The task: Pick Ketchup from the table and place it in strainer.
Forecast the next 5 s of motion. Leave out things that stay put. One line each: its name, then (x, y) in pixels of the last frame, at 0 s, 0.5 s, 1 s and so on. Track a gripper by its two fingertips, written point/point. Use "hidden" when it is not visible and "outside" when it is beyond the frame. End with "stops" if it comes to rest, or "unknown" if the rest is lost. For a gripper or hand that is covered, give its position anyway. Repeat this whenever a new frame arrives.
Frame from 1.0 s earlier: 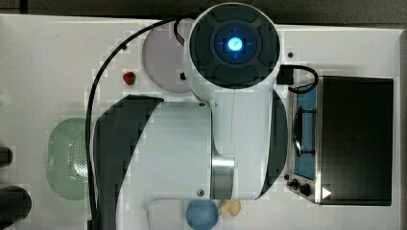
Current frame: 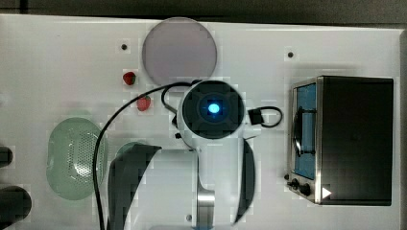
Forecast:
red ketchup bottle: hidden hidden hidden (196, 133) (195, 130) (193, 132) (192, 129) (145, 135) (110, 142) (94, 148) (79, 154)
gripper: (221, 148)/(189, 129) (211, 139)/(180, 137) (209, 139)/(181, 142) (209, 143)/(183, 146) (210, 138)/(190, 139) (207, 144)/(188, 146) (207, 138)/(184, 142) (161, 139)/(135, 142) (104, 157)/(79, 159) (82, 162)/(59, 160) (87, 169)/(57, 167)

